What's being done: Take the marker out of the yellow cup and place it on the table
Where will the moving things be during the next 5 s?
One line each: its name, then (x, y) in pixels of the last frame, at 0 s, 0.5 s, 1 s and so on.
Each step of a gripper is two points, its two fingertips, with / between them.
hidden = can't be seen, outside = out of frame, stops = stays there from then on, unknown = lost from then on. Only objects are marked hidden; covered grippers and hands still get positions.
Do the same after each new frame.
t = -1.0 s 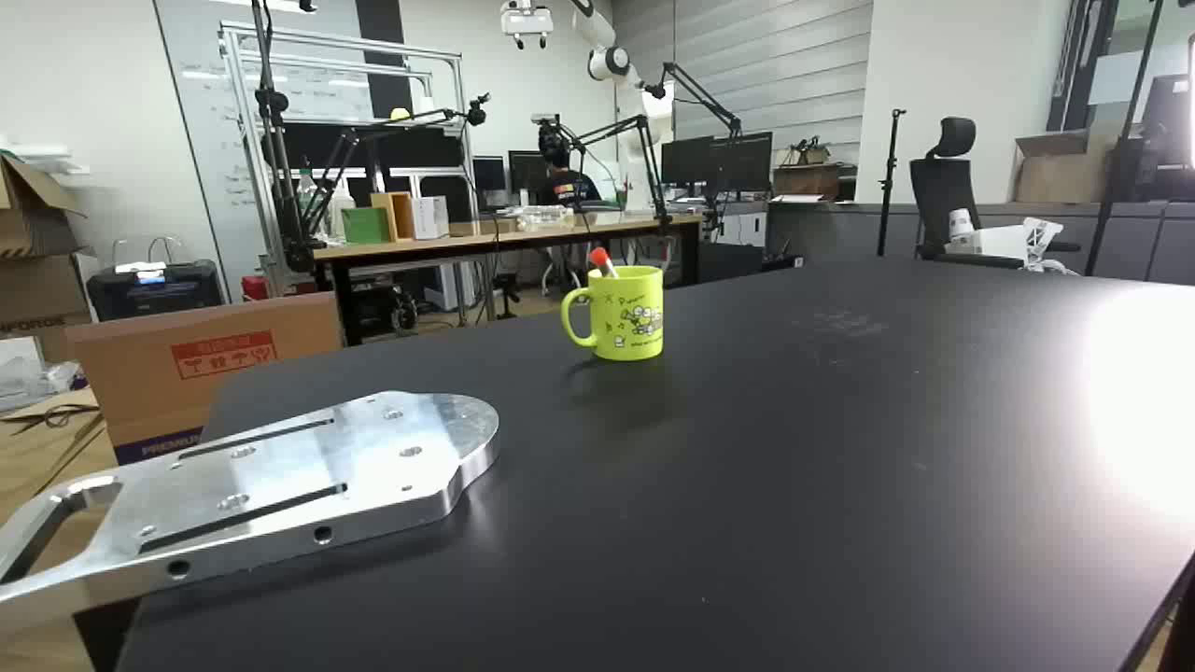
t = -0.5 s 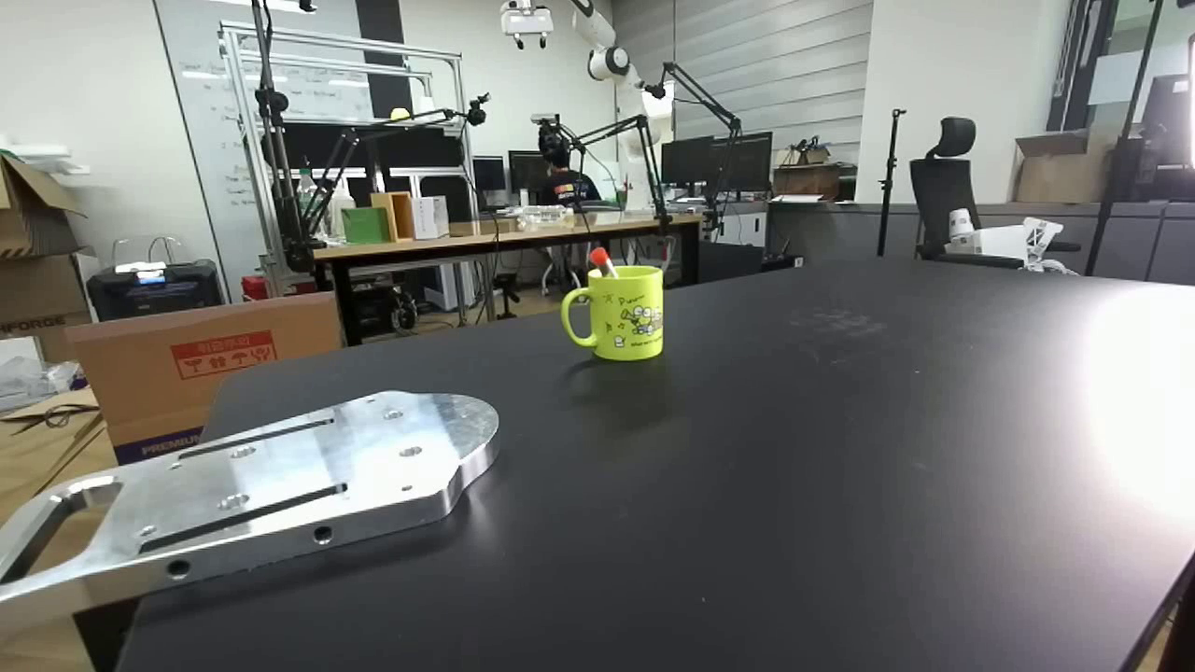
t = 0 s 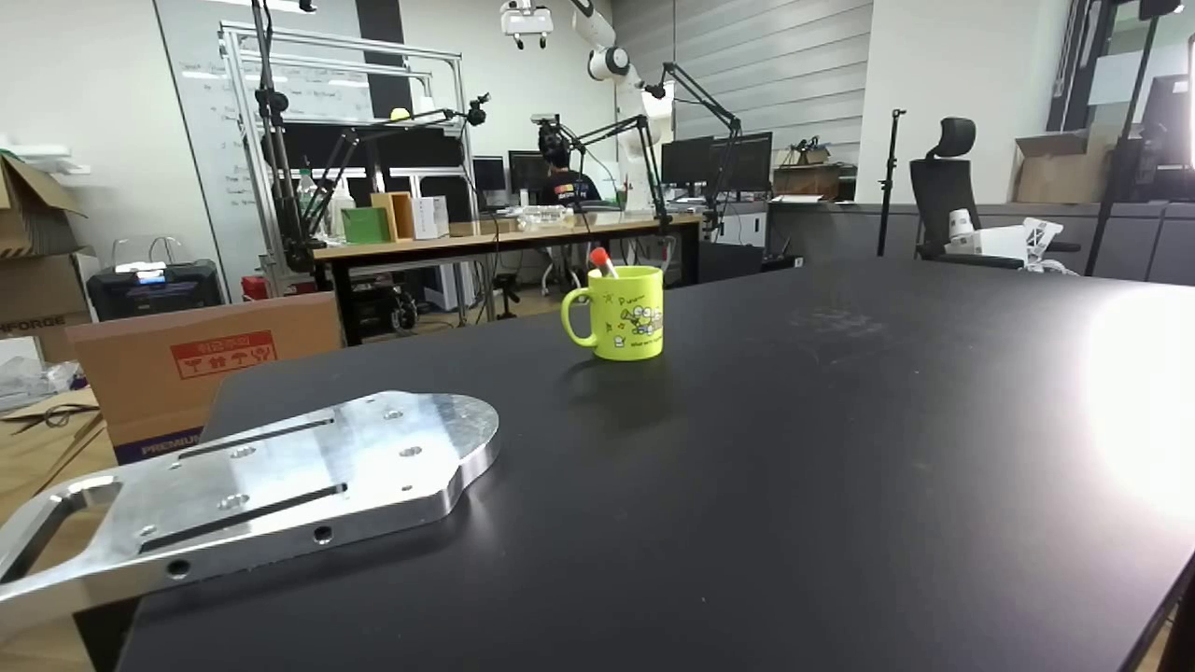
gripper: (1157, 12)/outside (997, 74)/(996, 81) (850, 160)/(873, 169) (828, 177)/(854, 188) (806, 165)/(833, 181) (717, 109)/(744, 136) (637, 147)/(669, 180) (611, 179)/(646, 212) (606, 211)/(642, 242) (592, 235)/(631, 264) (598, 253)/(618, 270)

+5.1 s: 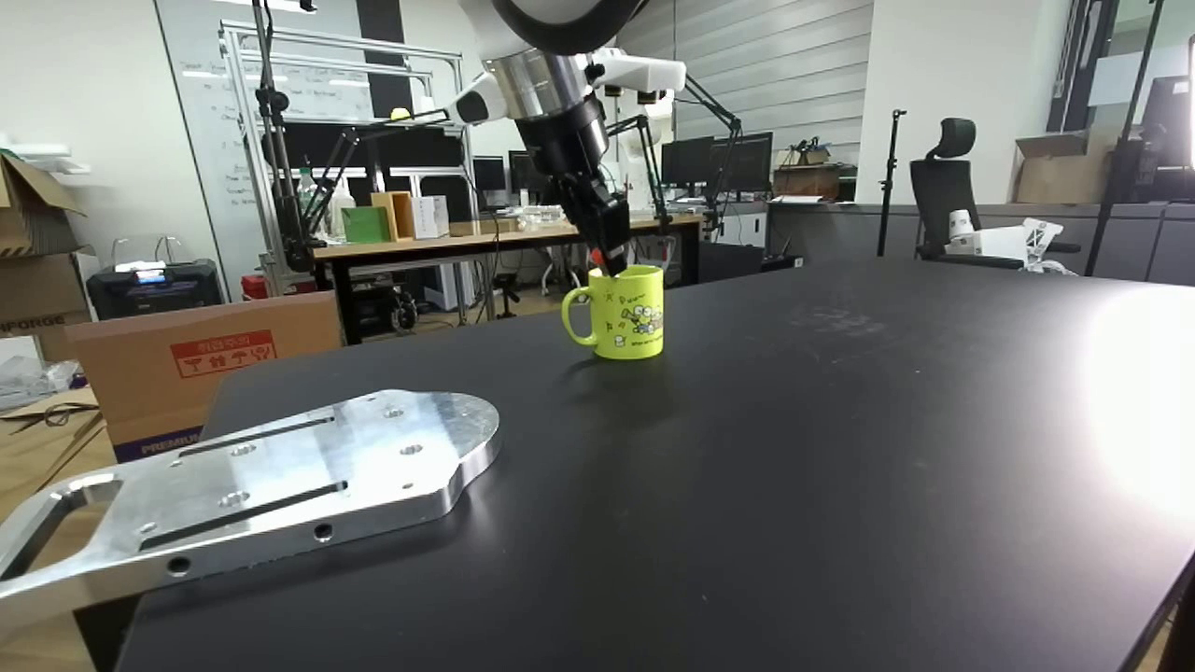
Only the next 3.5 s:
white marker with red cap: (622, 299) (627, 291) (588, 198) (650, 138) (769, 154) (884, 216) (972, 287) (970, 301)
gripper: (601, 259)/(615, 271) (603, 257)/(611, 263) (573, 165)/(579, 171) (624, 89)/(628, 94) (755, 116)/(757, 121) (866, 202)/(868, 206) (941, 269)/(944, 273) (916, 243)/(921, 253)

